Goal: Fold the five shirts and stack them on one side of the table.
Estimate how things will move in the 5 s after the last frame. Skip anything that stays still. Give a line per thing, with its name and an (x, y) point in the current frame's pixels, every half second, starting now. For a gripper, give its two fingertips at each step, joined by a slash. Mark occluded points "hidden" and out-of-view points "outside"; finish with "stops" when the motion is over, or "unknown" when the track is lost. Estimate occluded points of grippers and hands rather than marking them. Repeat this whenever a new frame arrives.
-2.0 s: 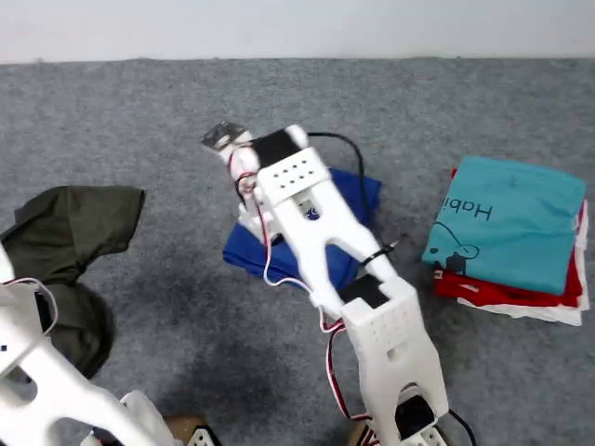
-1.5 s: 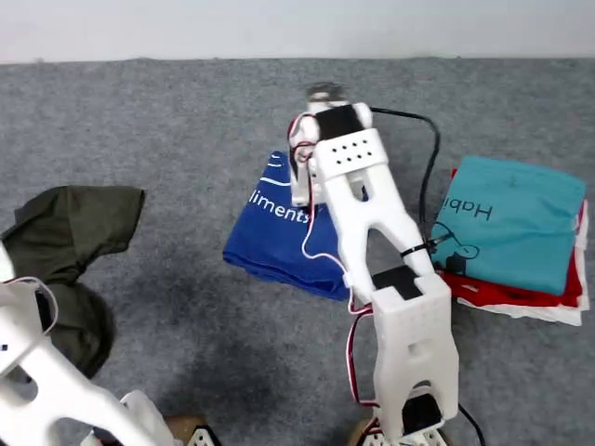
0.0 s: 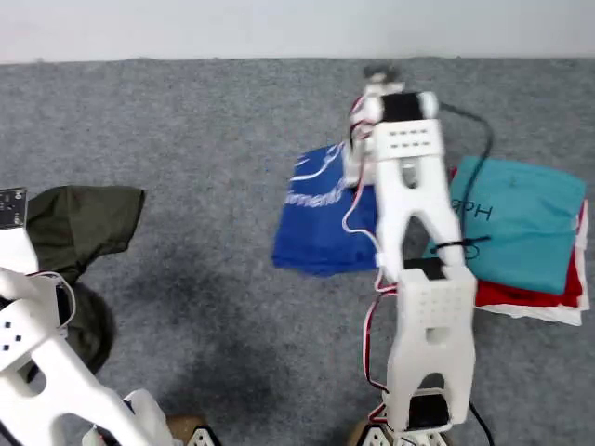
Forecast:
blue printed shirt: (346, 207) (404, 203) (462, 198) (490, 211) (502, 222) (504, 223) (507, 228) stops
left gripper: (48, 307)/(59, 305) (48, 307)/(59, 305) (48, 307)/(59, 305) (55, 302)/(66, 301) (61, 299)/(72, 298) (61, 298)/(73, 297) (61, 298)/(73, 297) (61, 298)/(73, 297) (61, 298)/(73, 297) (61, 298)/(73, 297) (66, 293)/(78, 293)
right gripper: (371, 172)/(381, 171) (431, 170)/(441, 170) (490, 168)/(500, 169) (535, 181)/(545, 184) (553, 189)/(563, 193) (548, 205)/(558, 209) (556, 239)/(566, 245) (568, 205)/(578, 211) (565, 212)/(574, 217) (557, 198)/(567, 202) (538, 207)/(549, 210)

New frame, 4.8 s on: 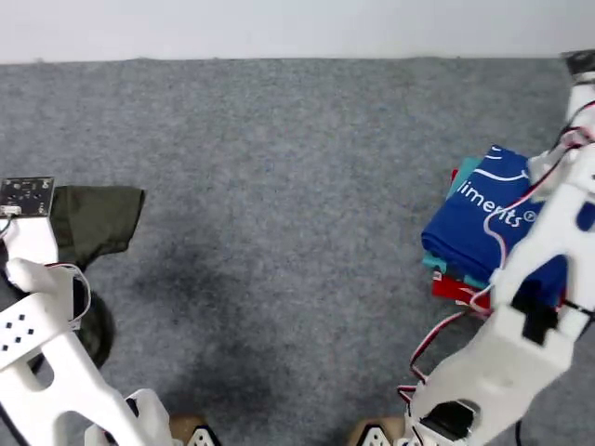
dark olive green shirt: (59, 271) (59, 271) (59, 271) (59, 271) (97, 258) (136, 244) (190, 237) (227, 239) (227, 239) (227, 238) (225, 233)
left gripper: (61, 298)/(73, 297) (73, 285)/(86, 287) (48, 300)/(84, 303) (64, 320)/(82, 325) (141, 251)/(154, 256) (217, 182)/(227, 187) (256, 168)/(279, 182) (244, 182)/(285, 206) (167, 201)/(203, 214) (138, 235)/(160, 238) (132, 200)/(148, 203)
right gripper: (552, 190)/(563, 193) (516, 233)/(528, 236) (506, 263)/(518, 265) (505, 265)/(517, 267) (505, 265)/(517, 267) (505, 265)/(517, 267) (505, 265)/(517, 267) (500, 271)/(516, 272) (479, 295)/(512, 295) stops

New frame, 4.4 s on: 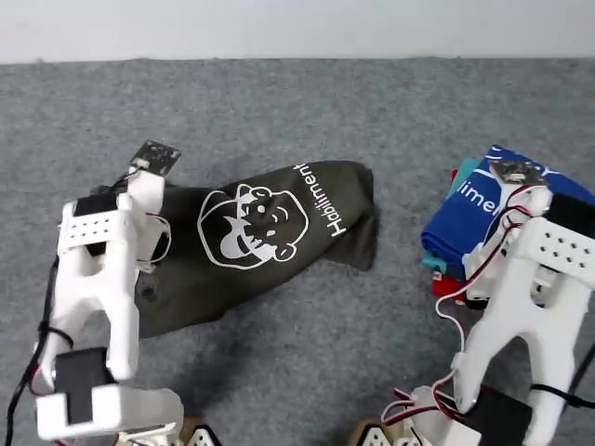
dark olive green shirt: (227, 239) (225, 234) (224, 229) (223, 228) (223, 228) (223, 228) (223, 228) (223, 228) (223, 226) (224, 223) (224, 221)
left gripper: (139, 242)/(163, 245) (133, 207)/(150, 210) (126, 172)/(138, 175) (116, 162)/(130, 167) (103, 168)/(126, 179) (93, 223)/(124, 243) (102, 286)/(132, 309) (118, 305)/(147, 326) (120, 307)/(143, 322) (110, 292)/(124, 301) (102, 282)/(110, 288)
right gripper: (479, 295)/(512, 295) (479, 295)/(512, 295) (479, 295)/(512, 295) (479, 295)/(512, 295) (479, 295)/(512, 295) (479, 295)/(512, 295) (479, 295)/(512, 295) (479, 295)/(512, 295) (459, 294)/(492, 291) (410, 289)/(441, 280) (374, 278)/(403, 265)

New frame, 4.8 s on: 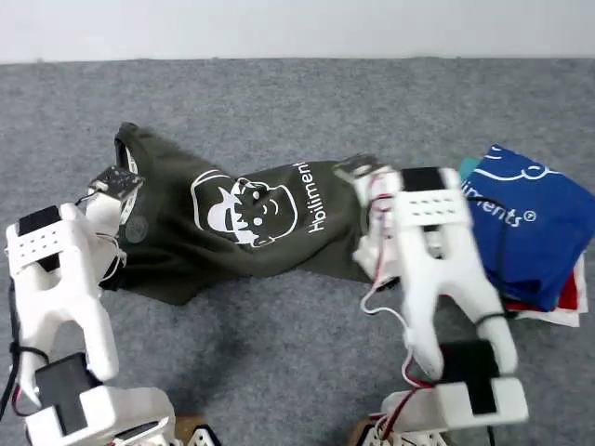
left gripper: (104, 283)/(113, 289) (98, 281)/(107, 286) (92, 279)/(101, 284) (88, 277)/(96, 282) (89, 280)/(97, 286) (89, 282)/(98, 287) (89, 282)/(98, 287) (98, 279)/(106, 285) (103, 278)/(112, 283) (103, 278)/(112, 283) (99, 274)/(107, 280)
right gripper: (381, 286)/(411, 273) (364, 267)/(391, 253) (347, 248)/(372, 233) (333, 231)/(354, 217) (331, 223)/(346, 213) (325, 193)/(335, 186) (322, 188)/(338, 177) (321, 228)/(344, 213) (320, 254)/(342, 239) (326, 252)/(338, 244) (340, 243)/(350, 237)

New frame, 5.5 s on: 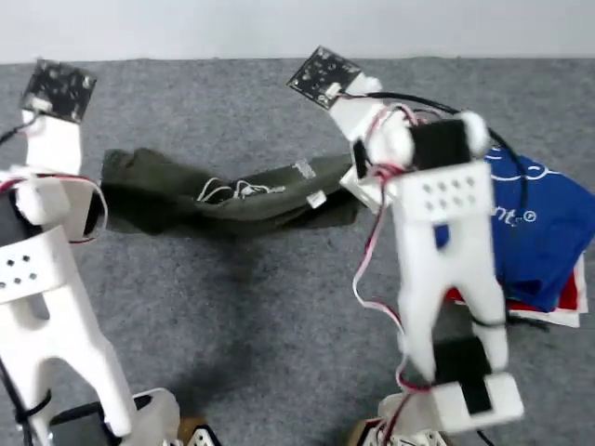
dark olive green shirt: (223, 194) (238, 181) (237, 219) (230, 275) (231, 259) (239, 226) (239, 198) (239, 218) (245, 239) (249, 253) (250, 254)
left gripper: (77, 196)/(88, 201) (30, 121)/(42, 125) (4, 145)/(14, 149) (0, 196)/(7, 200) (27, 129)/(38, 131) (84, 56)/(96, 58) (101, 30)/(113, 32) (113, 85)/(123, 89) (118, 164)/(128, 170) (121, 237)/(132, 245) (123, 276)/(138, 290)
right gripper: (382, 164)/(392, 157) (448, 109)/(460, 103) (487, 140)/(504, 132) (495, 192)/(514, 185) (443, 172)/(459, 165) (397, 119)/(411, 111) (374, 68)/(387, 60) (365, 119)/(377, 110) (377, 178)/(389, 169) (391, 224)/(403, 213) (392, 229)/(406, 216)

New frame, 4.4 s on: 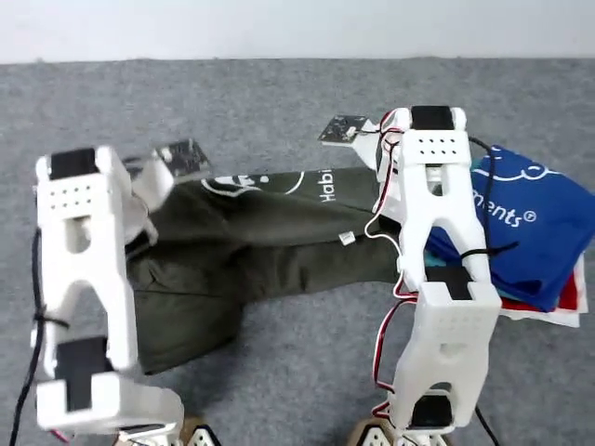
left gripper: (121, 230)/(131, 236) (122, 268)/(137, 281) (124, 307)/(143, 326) (97, 301)/(121, 322) (93, 266)/(116, 281) (126, 267)/(145, 271) (120, 258)/(137, 261) (72, 255)/(88, 259) (20, 313)/(33, 318) (5, 345)/(16, 344) (5, 345)/(16, 344)
right gripper: (390, 223)/(403, 212) (391, 228)/(406, 215) (392, 232)/(409, 218) (398, 230)/(420, 214) (393, 227)/(418, 211) (375, 244)/(398, 230) (369, 245)/(391, 231) (336, 241)/(357, 225) (219, 320)/(230, 300) (199, 358)/(206, 337) (178, 372)/(183, 360)

